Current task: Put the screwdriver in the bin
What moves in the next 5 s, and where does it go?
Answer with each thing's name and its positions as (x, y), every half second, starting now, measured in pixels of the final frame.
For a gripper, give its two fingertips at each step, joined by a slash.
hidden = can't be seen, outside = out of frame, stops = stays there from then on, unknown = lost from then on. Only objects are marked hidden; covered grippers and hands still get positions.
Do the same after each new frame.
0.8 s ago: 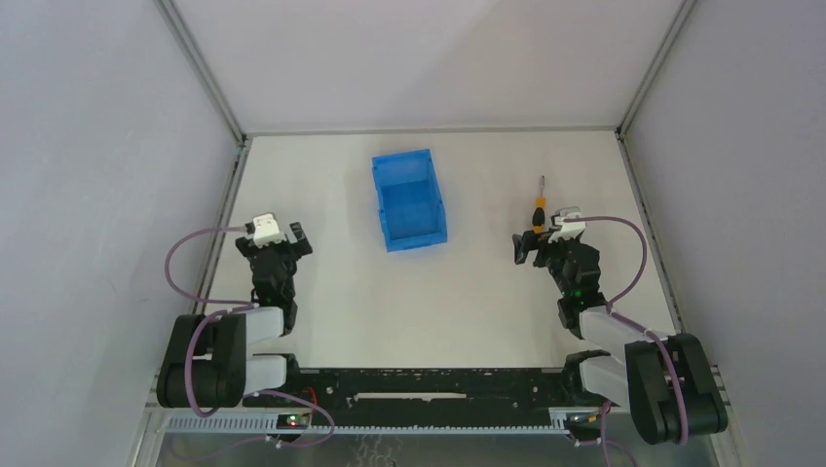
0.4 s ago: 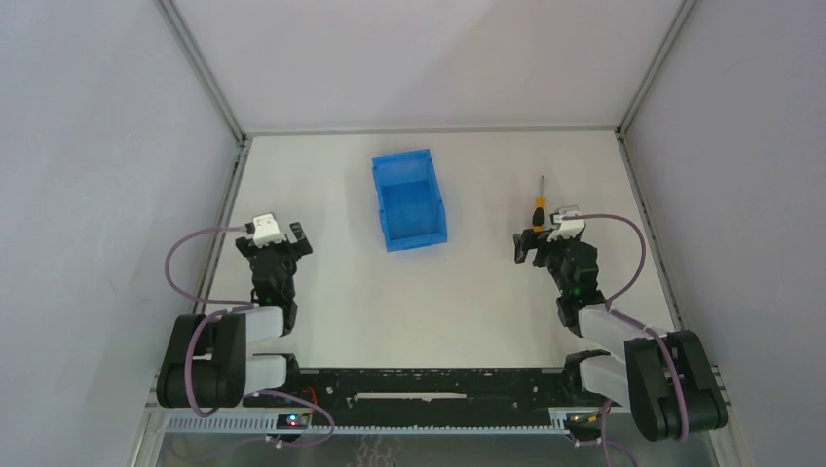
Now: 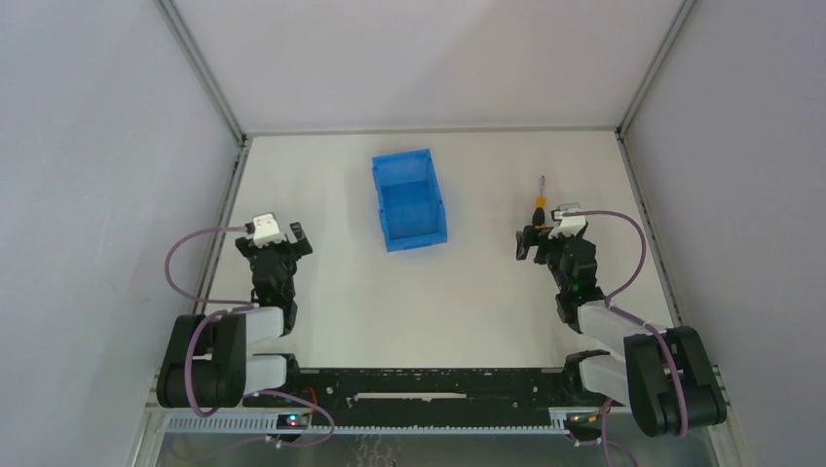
screwdriver with orange and black handle: (539, 205) (539, 205) (539, 205) (539, 205) (539, 205) (539, 205) (539, 205) (537, 205) (543, 170) (548, 129) (521, 120)
right gripper: (520, 258)/(541, 262) (528, 212)/(551, 217) (541, 166)/(568, 172) (543, 145)/(571, 150) (530, 153)/(556, 157) (522, 180)/(548, 183) (521, 203)/(550, 206) (532, 208)/(542, 208) (538, 173)/(548, 173) (542, 134)/(553, 137) (515, 128)/(527, 130)

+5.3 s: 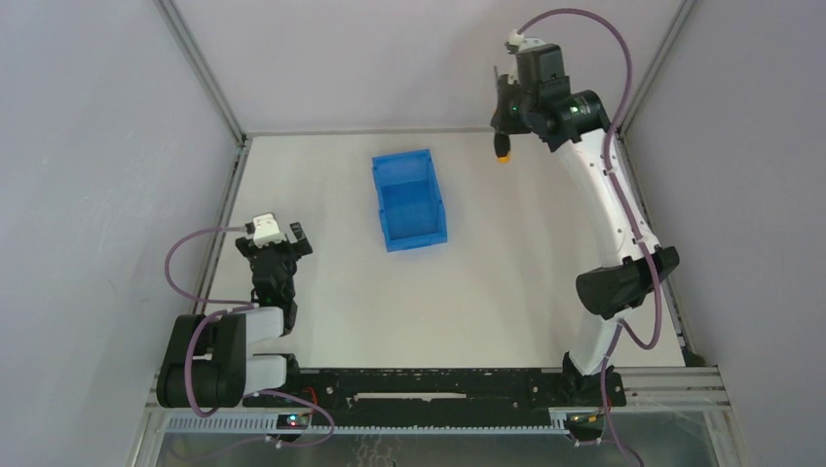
screwdriver with orange and black handle: (499, 117) (454, 121) (435, 148) (422, 183) (417, 203) (419, 210) stops
right gripper: (494, 126)/(507, 129) (450, 131)/(463, 134) (431, 156)/(443, 157) (418, 189)/(430, 187) (412, 205)/(423, 203) (411, 214)/(425, 211) (401, 218)/(425, 213) (393, 199)/(418, 194) (386, 161)/(409, 157) (402, 147)/(427, 142) (473, 131)/(500, 129)

